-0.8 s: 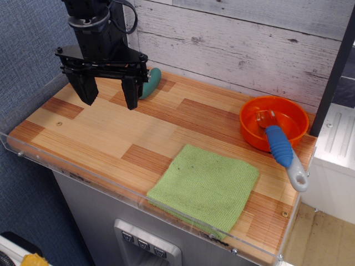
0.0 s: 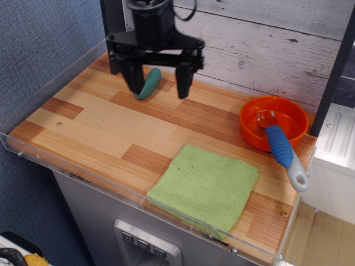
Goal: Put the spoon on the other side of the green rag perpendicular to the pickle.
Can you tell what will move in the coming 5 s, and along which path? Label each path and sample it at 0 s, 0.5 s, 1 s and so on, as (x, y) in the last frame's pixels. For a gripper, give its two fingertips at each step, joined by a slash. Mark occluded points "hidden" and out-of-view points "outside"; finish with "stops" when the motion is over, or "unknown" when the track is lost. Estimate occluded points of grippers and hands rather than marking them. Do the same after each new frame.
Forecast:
blue-handled fork: (276, 140) (276, 140) (276, 140) (276, 140) (276, 140) (277, 140) (278, 140) (278, 140) (284, 121) (270, 97) (223, 88)
black robot gripper: (137, 94)/(183, 98) (211, 93)/(264, 98) (252, 117)/(304, 121) (263, 133)/(314, 135) (258, 137)/(308, 139) (258, 142)/(302, 143) (261, 147)/(298, 147) (265, 151)/(294, 152) (271, 135)/(300, 134) (256, 111)/(285, 109) (206, 100)/(232, 100)

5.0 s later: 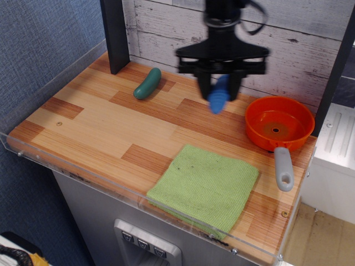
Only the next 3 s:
blue-handled fork: (223, 88) (175, 99) (128, 110) (126, 121) (124, 126) stops
black robot gripper: (206, 100)/(232, 100) (157, 109)/(181, 113) (108, 119)/(129, 126) (106, 131)/(124, 138) (98, 137)/(129, 146) (114, 114)/(148, 125) (124, 100)/(160, 112)

